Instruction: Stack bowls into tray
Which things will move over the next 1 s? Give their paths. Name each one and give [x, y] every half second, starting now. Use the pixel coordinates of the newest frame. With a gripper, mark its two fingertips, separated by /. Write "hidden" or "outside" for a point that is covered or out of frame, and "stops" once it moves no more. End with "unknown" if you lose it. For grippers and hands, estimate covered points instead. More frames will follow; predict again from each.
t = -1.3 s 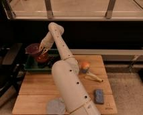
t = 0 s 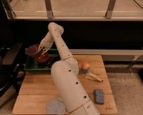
robot's right gripper: [44, 55]/[39, 52] [43, 55]/[40, 52] [47, 57]/[36, 50]

